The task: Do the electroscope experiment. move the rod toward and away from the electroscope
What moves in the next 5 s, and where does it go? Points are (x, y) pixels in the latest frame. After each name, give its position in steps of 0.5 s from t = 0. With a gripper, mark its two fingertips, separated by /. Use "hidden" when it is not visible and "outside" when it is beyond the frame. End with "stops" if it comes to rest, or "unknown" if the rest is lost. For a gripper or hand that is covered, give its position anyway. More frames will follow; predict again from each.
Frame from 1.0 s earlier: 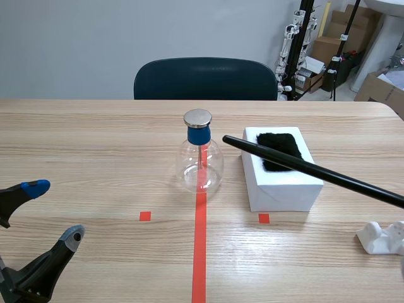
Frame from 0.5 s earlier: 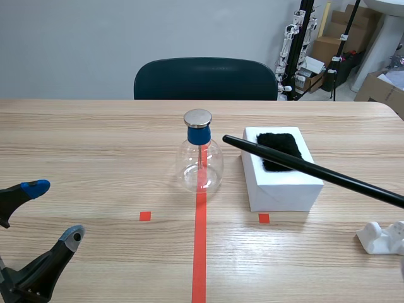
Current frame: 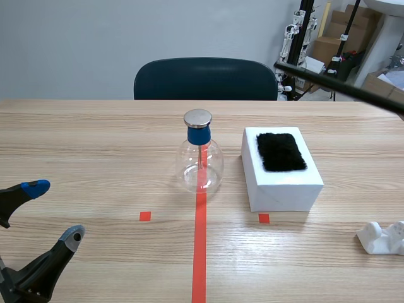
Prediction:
black rod with red handle: (355, 93) (338, 45) (321, 56) (303, 66) (297, 70) (326, 73) (313, 168) (290, 190) stops
robot's right gripper: outside outside (352, 74)/(355, 64) (336, 78)/(337, 69) (369, 65)/(373, 53) outside outside (386, 223)/(393, 209) stops

